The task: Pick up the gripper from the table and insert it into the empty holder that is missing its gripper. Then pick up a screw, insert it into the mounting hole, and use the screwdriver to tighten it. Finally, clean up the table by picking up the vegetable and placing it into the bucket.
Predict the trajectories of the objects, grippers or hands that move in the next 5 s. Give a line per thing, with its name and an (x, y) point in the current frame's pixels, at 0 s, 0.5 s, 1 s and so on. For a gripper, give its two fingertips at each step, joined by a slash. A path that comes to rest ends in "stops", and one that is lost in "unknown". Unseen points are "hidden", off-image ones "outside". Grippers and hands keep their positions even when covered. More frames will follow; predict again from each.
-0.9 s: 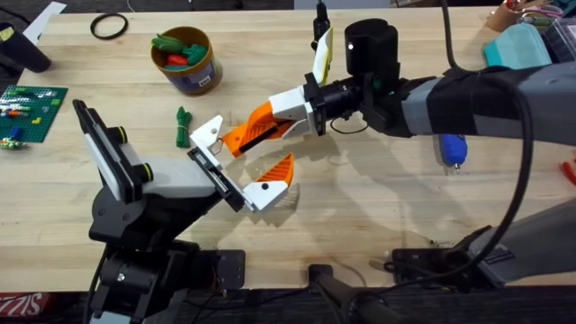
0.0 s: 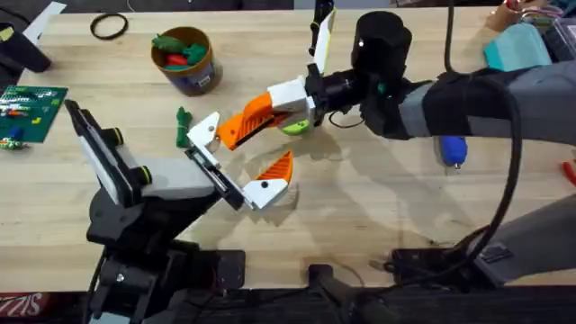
left gripper: (219, 113)/(291, 150) (221, 116)/(292, 152) (221, 116)/(292, 152) (245, 117)/(291, 151) (252, 116)/(289, 148) stops
right gripper: (237, 136)/(241, 141) (237, 137)/(242, 142) (237, 134)/(242, 140) (225, 134)/(231, 141) (218, 134)/(224, 141) (225, 128)/(231, 138) (238, 119)/(245, 134) (251, 111)/(259, 130) (252, 117)/(259, 132) (246, 124)/(252, 135) (242, 125)/(248, 134)

